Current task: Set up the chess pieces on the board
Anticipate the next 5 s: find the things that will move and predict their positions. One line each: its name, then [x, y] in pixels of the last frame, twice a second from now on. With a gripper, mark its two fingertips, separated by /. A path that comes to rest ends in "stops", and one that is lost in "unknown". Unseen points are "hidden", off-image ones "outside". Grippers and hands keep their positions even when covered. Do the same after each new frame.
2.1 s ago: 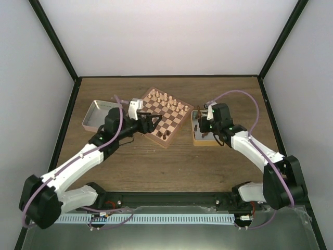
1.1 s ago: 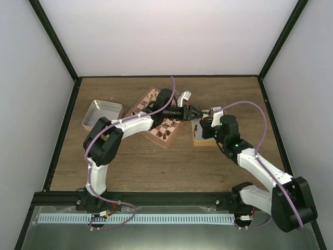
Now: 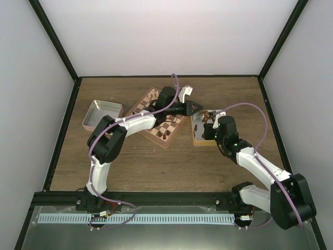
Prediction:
dark chess pawn: [201, 109] [196, 110] [185, 109] [176, 108] [175, 109] [174, 110] [173, 118] [173, 120] hidden hidden hidden
robot's left gripper: [200, 106]/[201, 106] [194, 108]/[195, 109] [180, 109]/[181, 109] [175, 105]/[176, 105] [175, 107]/[176, 106] [169, 107]/[175, 107] [170, 116]/[173, 116] [171, 119]/[172, 119] [161, 114]/[162, 114] [149, 126]/[151, 127] [153, 131]/[154, 131]
robot's right gripper: [205, 125]/[206, 125] [202, 128]/[203, 128] [192, 124]/[201, 124] [175, 119]/[184, 113] [174, 115]/[178, 111] [173, 115]/[175, 113] [171, 123]/[172, 120] [171, 125]/[172, 123] [171, 127]/[178, 114] [183, 111]/[196, 108] [190, 112]/[203, 114]

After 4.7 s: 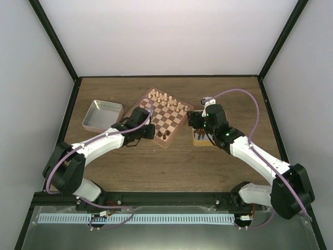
robot's left gripper: [152, 129]/[153, 129] [153, 130]/[155, 130] [153, 129]/[155, 129] [152, 126]/[158, 127] [142, 111]/[151, 112] [132, 105]/[144, 107] [133, 107]/[145, 109] [134, 107]/[146, 109] [135, 107]/[147, 110] [136, 108]/[148, 110] [139, 109]/[151, 112]
robot's right gripper: [188, 112]/[201, 112] [190, 112]/[204, 114] [191, 114]/[204, 115] [192, 113]/[206, 115] [201, 116]/[212, 119] [202, 121]/[210, 124] [205, 117]/[213, 121] [202, 114]/[212, 120] [203, 114]/[213, 118] [211, 119]/[213, 120] [206, 119]/[209, 120]

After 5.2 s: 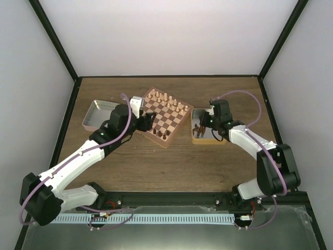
tall dark chess piece: [201, 126] [171, 117] [168, 113] [166, 110] [163, 107] [161, 105] [158, 106] [153, 110] [148, 114] [144, 118] hidden
robot's left gripper: [143, 111]/[155, 114] [156, 109]/[165, 110] [165, 113]/[168, 113] [164, 110]/[165, 110] [160, 101]/[160, 100] [158, 101]/[158, 100] [149, 104]/[154, 100] [104, 105]/[119, 101] [99, 107]/[116, 104] stops
robot's right gripper: [200, 117]/[203, 117] [173, 122]/[174, 121] [168, 123]/[169, 121] [167, 118]/[170, 113] [167, 108]/[167, 110] [163, 108]/[163, 109] [159, 104]/[160, 105] [165, 107]/[168, 107] [172, 116]/[175, 115] [149, 120]/[152, 119] [148, 125]/[150, 123]

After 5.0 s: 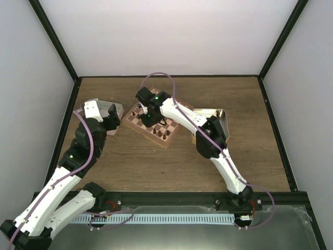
robot's left gripper: [97, 108]/[114, 105] [99, 108]/[116, 105] [100, 109]/[117, 105] [118, 124]/[129, 119] [127, 124]/[136, 118] [137, 122]/[144, 117] [141, 121]/[145, 117] [141, 122]/[145, 119] [139, 128]/[142, 125] stops

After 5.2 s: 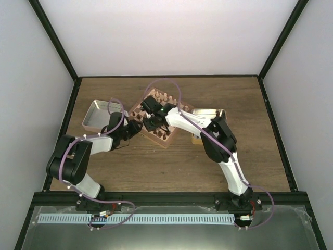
robot's left gripper: [137, 128]/[142, 124] [135, 129]/[140, 125] [129, 128]/[134, 124] [127, 128]/[132, 123] [121, 125]/[127, 121] [116, 125]/[123, 120] [116, 125]/[123, 121] [116, 125]/[123, 121] [116, 126]/[123, 121] [116, 126]/[123, 121] [122, 122]/[131, 118]
robot's right gripper: [149, 125]/[151, 124] [147, 123]/[150, 122] [143, 122]/[146, 120] [141, 123]/[148, 119] [141, 121]/[149, 118] [144, 125]/[149, 123] [142, 124]/[146, 122] [141, 124]/[145, 123] [143, 123]/[146, 122] [141, 124]/[148, 121] [145, 112]/[154, 111]

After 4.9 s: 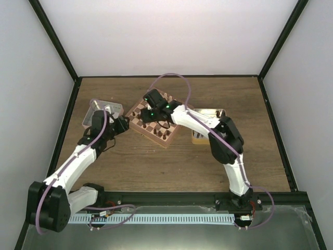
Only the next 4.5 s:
slender dark chess piece: [199, 131] [199, 131] [199, 131] [199, 131] [199, 131] [199, 128] [198, 127] [192, 127] [158, 121] [156, 124]
robot's left gripper: [120, 122]/[128, 118] [130, 120]/[138, 117] [137, 123]/[145, 121] [128, 116]/[137, 114] [126, 116]/[135, 114] [126, 116]/[135, 114] [127, 116]/[136, 114] [139, 111]/[146, 110] [150, 117]/[154, 117] [152, 120]/[155, 120]
robot's right gripper: [141, 116]/[150, 115] [167, 111]/[176, 112] [188, 114]/[197, 117] [202, 116]/[211, 119] [202, 131]/[209, 133] [202, 125]/[206, 126] [204, 123]/[206, 123] [187, 113]/[189, 113] [158, 125]/[159, 123] [156, 127]/[157, 125]

